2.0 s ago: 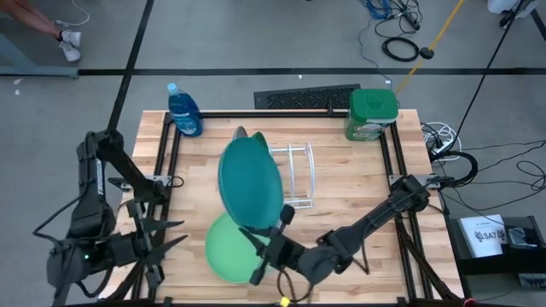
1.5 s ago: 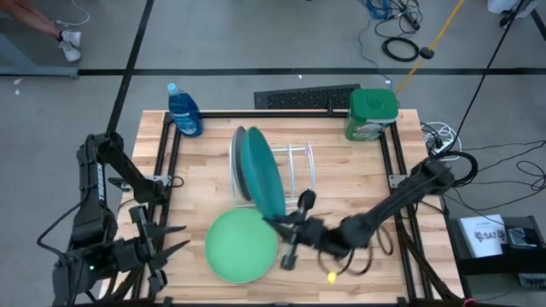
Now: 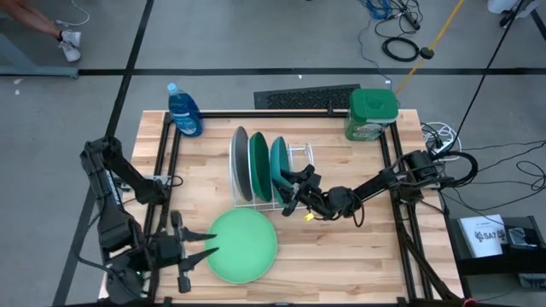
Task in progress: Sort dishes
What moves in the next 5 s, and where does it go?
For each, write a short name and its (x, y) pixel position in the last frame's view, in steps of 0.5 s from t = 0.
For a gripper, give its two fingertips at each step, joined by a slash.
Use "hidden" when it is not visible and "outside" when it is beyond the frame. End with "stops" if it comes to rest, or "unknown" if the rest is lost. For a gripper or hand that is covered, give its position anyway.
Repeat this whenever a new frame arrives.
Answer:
light green plate: (241, 246) (241, 246) (241, 246) (241, 246) (241, 246) (241, 246) (242, 241) (240, 231) (247, 210) (280, 180) (306, 157)
robot's left gripper: (216, 237)/(218, 248) (234, 245)/(236, 256) (248, 255)/(250, 266) (255, 248)/(258, 258) (261, 252)/(262, 263) (236, 262)/(237, 274) (229, 259)/(231, 272) (215, 280)/(215, 294) (210, 285)/(210, 300) (210, 285)/(210, 299) (214, 280)/(214, 294)
robot's right gripper: (272, 179)/(277, 171) (281, 167)/(289, 160) (283, 171)/(293, 164) (283, 232)/(287, 217) (276, 278)/(274, 265) (263, 285)/(259, 272) (260, 270)/(259, 268) (242, 276)/(242, 276) (248, 242)/(248, 242) (286, 217)/(286, 217) (319, 181)/(319, 181)

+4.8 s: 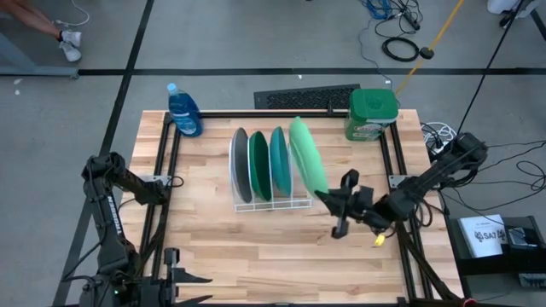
light green plate: (308, 159) (303, 154) (300, 162) (300, 167) stops
robot's left gripper: (211, 283)/(211, 297) (216, 277)/(217, 291) (216, 277)/(217, 291) (216, 277)/(217, 291) (216, 277)/(217, 291) (230, 242)/(234, 253) (215, 224)/(215, 225) (215, 198)/(215, 198) (221, 197)/(221, 197) (260, 208)/(260, 208) (216, 191)/(216, 191)
robot's right gripper: (315, 191)/(315, 191) (309, 176)/(309, 176) (297, 175)/(298, 174) (294, 178)/(299, 172) (298, 179)/(305, 169) (321, 198)/(322, 193) (345, 209)/(345, 209) (350, 206)/(350, 206) (346, 201)/(346, 201) stops

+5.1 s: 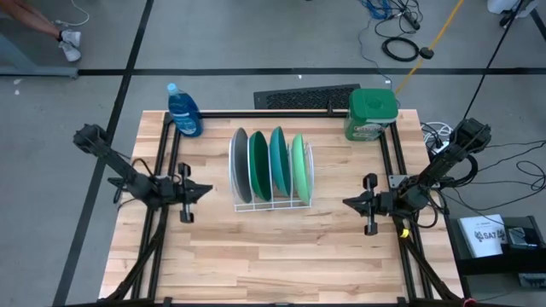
robot's right gripper: (343, 202)/(343, 202) (348, 197)/(348, 197) (357, 200)/(357, 200) (361, 212)/(361, 212) (357, 199)/(357, 199) (351, 194)/(351, 194) (346, 187)/(346, 187) stops

